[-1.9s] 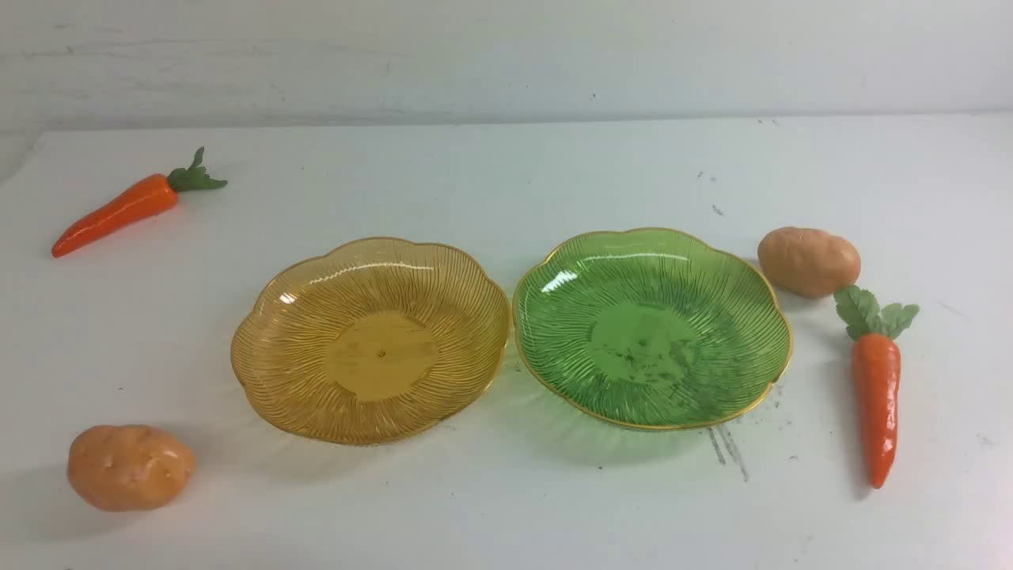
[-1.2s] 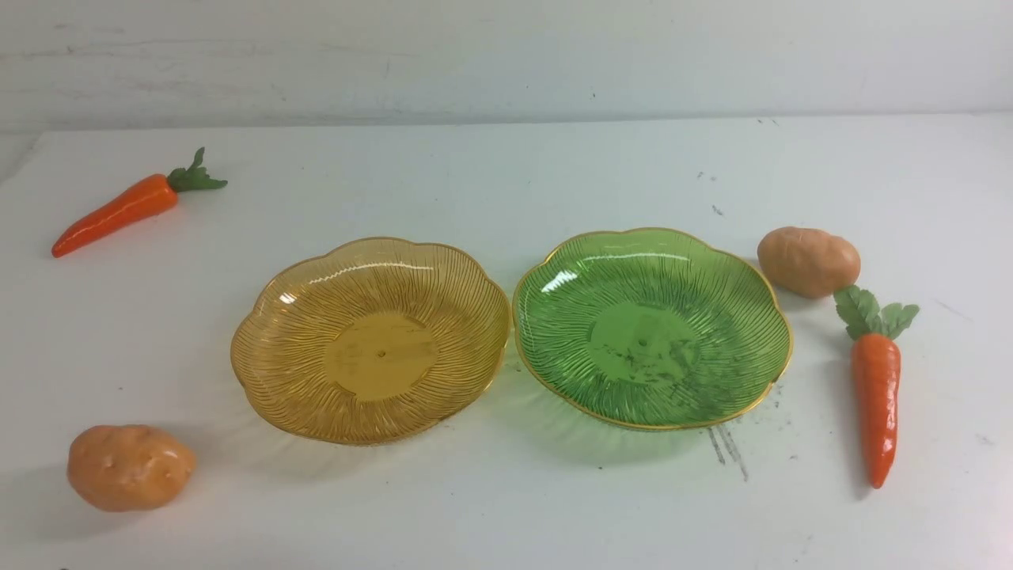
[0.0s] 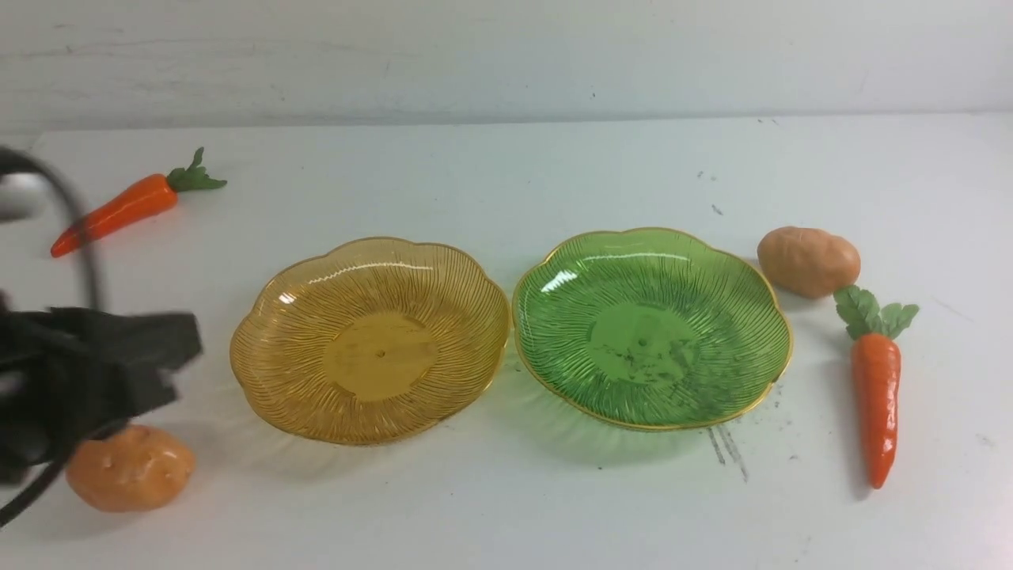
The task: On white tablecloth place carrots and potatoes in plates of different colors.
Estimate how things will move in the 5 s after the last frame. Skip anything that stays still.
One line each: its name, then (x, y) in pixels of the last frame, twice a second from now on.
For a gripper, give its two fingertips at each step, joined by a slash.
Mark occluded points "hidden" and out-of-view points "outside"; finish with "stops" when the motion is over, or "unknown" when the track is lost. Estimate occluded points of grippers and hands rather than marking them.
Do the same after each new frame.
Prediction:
knobbly orange-brown potato: (130, 467) (130, 467) (131, 461) (131, 456) (145, 415) (289, 334) (334, 318) (345, 320) (356, 315) (367, 310) (351, 316)
left gripper: (168, 389)/(195, 334) (116, 427)/(139, 367) (98, 448)/(149, 390) (80, 469)/(158, 412) (99, 416)/(174, 383) (264, 321)/(319, 308) (224, 214)/(265, 191) (123, 106)/(154, 65) (114, 174)/(141, 145) (104, 242)/(128, 225) (102, 250)/(147, 235)
right gripper: outside outside outside (980, 491)/(980, 461) (980, 491)/(980, 459) (973, 484)/(973, 453) (965, 495)/(965, 463) (956, 510)/(956, 477) (963, 521)/(963, 487) (970, 532)/(970, 497) (970, 536)/(970, 502)

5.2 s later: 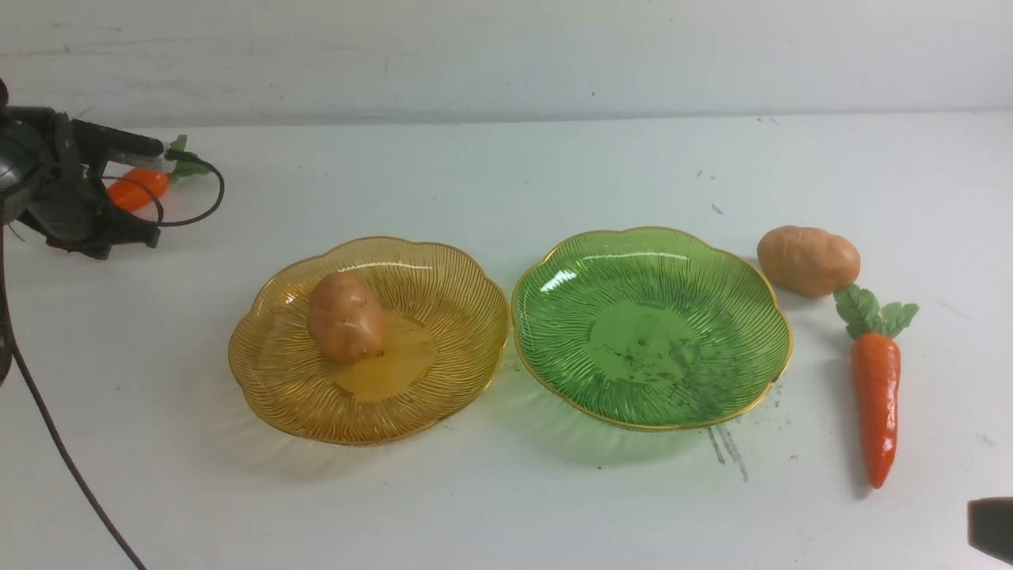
orange carrot with green leaves: (130, 195) (118, 188) (126, 187) (129, 187) (146, 182) (182, 169) (353, 13) (579, 231) (635, 297) (660, 320) (660, 320)
left gripper: (101, 253)/(155, 238) (105, 197)/(141, 157) (41, 181)/(68, 144) (71, 216)/(92, 194) (105, 232)/(122, 216) (147, 218)/(161, 198) (316, 58)/(332, 26) (512, 279)/(547, 238) (523, 294)/(573, 266) (499, 263)/(560, 242) (316, 467)/(329, 390)
right gripper: (970, 538)/(970, 505) (970, 561)/(969, 526) (979, 556)/(977, 522) (981, 547)/(981, 511) (983, 528)/(983, 493) (983, 496)/(985, 462) outside outside outside outside (886, 397)/(872, 347)

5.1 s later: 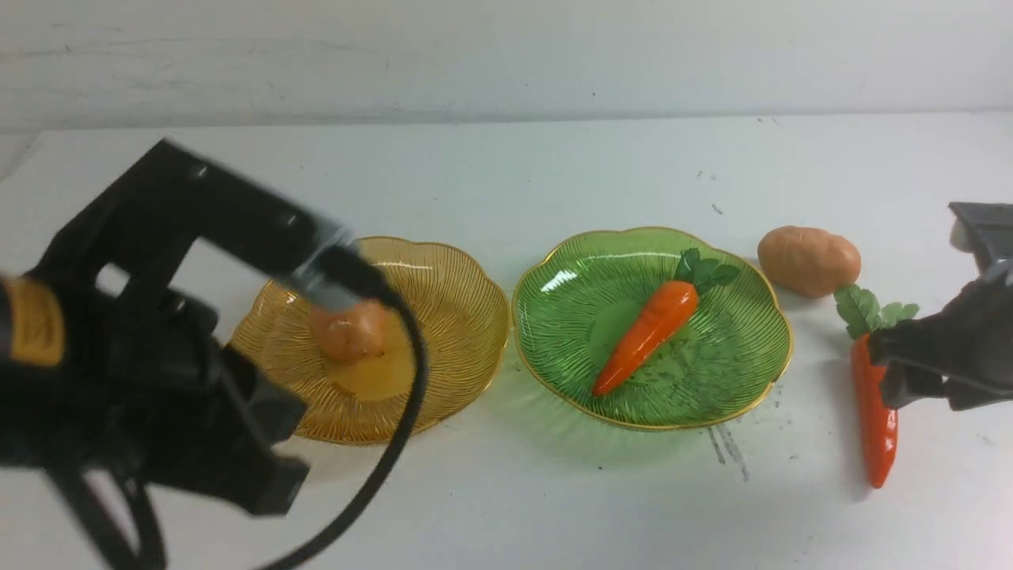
orange carrot with green leaves: (875, 378) (880, 384) (781, 286) (740, 300) (704, 322) (693, 329) stops
oval brown potato: (809, 261) (809, 261) (809, 261) (809, 261) (809, 261) (808, 263) (803, 219) (791, 83) (509, 230) (440, 321) (459, 310)
left gripper: (291, 494)/(298, 410) outside (184, 503)/(163, 491) (168, 500)/(150, 489) (152, 497)/(135, 488) (141, 506)/(126, 498) (124, 527)/(114, 500) (94, 566)/(92, 480) (63, 567)/(60, 488) (25, 568)/(32, 518) outside
right gripper: (886, 397)/(872, 347) (870, 423)/(832, 365) (760, 330)/(753, 264) (781, 284)/(767, 234) (813, 242)/(789, 211) (797, 256)/(780, 223) (769, 232)/(765, 190) (748, 93)/(757, 40) (473, 236)/(473, 181) (402, 315)/(389, 272) outside

